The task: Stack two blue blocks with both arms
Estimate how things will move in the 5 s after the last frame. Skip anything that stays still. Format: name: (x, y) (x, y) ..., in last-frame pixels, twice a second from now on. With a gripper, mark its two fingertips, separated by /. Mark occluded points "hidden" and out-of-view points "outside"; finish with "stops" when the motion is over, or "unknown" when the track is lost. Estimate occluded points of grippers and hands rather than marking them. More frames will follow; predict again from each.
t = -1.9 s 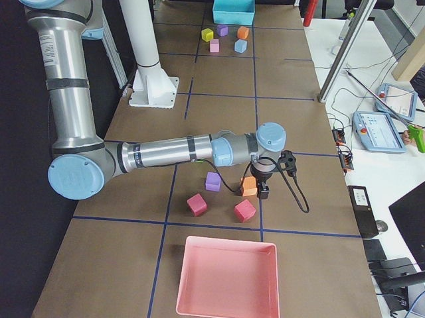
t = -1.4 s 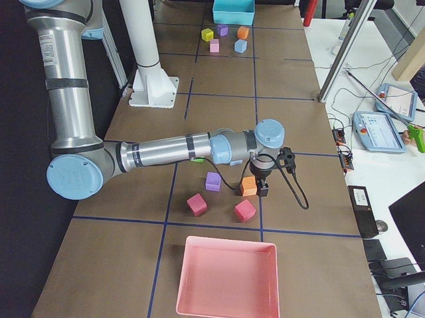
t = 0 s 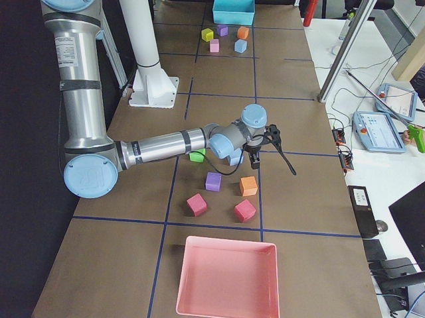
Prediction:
light blue block: (234, 156) (234, 156) (235, 156) (235, 157) (235, 157) (237, 148) (238, 123) (237, 109) (236, 95) stops
robot's right gripper: (249, 148)/(254, 166) (243, 138)/(247, 152) (237, 142)/(242, 156) (235, 148)/(240, 162) (231, 151)/(237, 165) (233, 151)/(236, 161) (237, 115)/(238, 123) (236, 85)/(235, 92) (235, 87)/(234, 93) (235, 90)/(234, 96) (234, 91)/(234, 97)

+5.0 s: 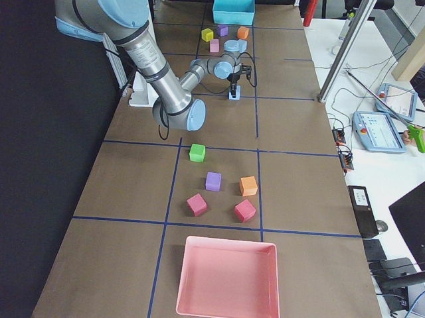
robot's left gripper: outside outside outside outside (245, 14)/(244, 18) (245, 31)/(243, 38) (248, 35)/(241, 42) (247, 37)/(241, 43) (247, 38)/(240, 44) (245, 39)/(239, 46) (243, 43)/(237, 48)
robot's right gripper: (234, 91)/(234, 97) (234, 91)/(234, 99) (236, 76)/(236, 87) (241, 62)/(240, 75) (250, 81)/(250, 96) (251, 95)/(252, 109) (252, 100)/(254, 114) stops

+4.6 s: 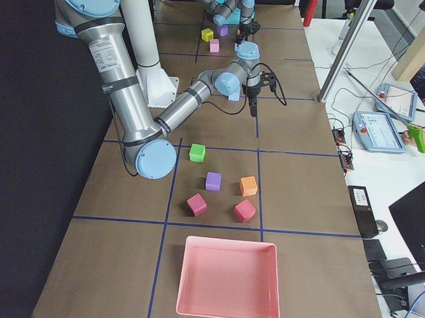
light blue block: (240, 46) hidden hidden hidden hidden (234, 71) hidden hidden hidden hidden hidden
robot's left gripper: (245, 40)/(239, 46) (243, 43)/(237, 49) (243, 45)/(239, 50) (247, 51)/(245, 55) (241, 65)/(241, 70) (235, 73)/(234, 79) (237, 79)/(237, 85) (236, 82)/(235, 88) stops
robot's right gripper: (253, 102)/(254, 116) (252, 102)/(254, 117) (251, 103)/(253, 117) (253, 105)/(254, 119) (252, 109)/(254, 124) (251, 112)/(253, 127) (251, 114)/(252, 129) stops

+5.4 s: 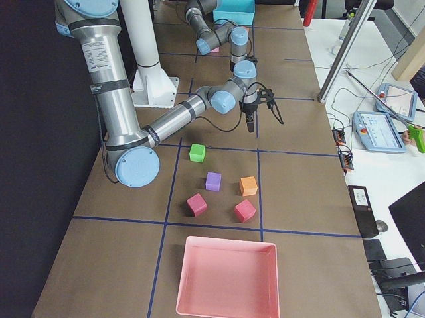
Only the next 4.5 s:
robot's left gripper: (237, 79)/(236, 89) (244, 58)/(243, 66) (247, 40)/(247, 46) (251, 17)/(248, 24) outside outside outside stops
robot's right gripper: (250, 117)/(251, 131) (250, 118)/(251, 132) (254, 120)/(256, 135) (263, 145)/(266, 164) (258, 179)/(262, 201) (255, 184)/(259, 207) (252, 184)/(256, 207) stops

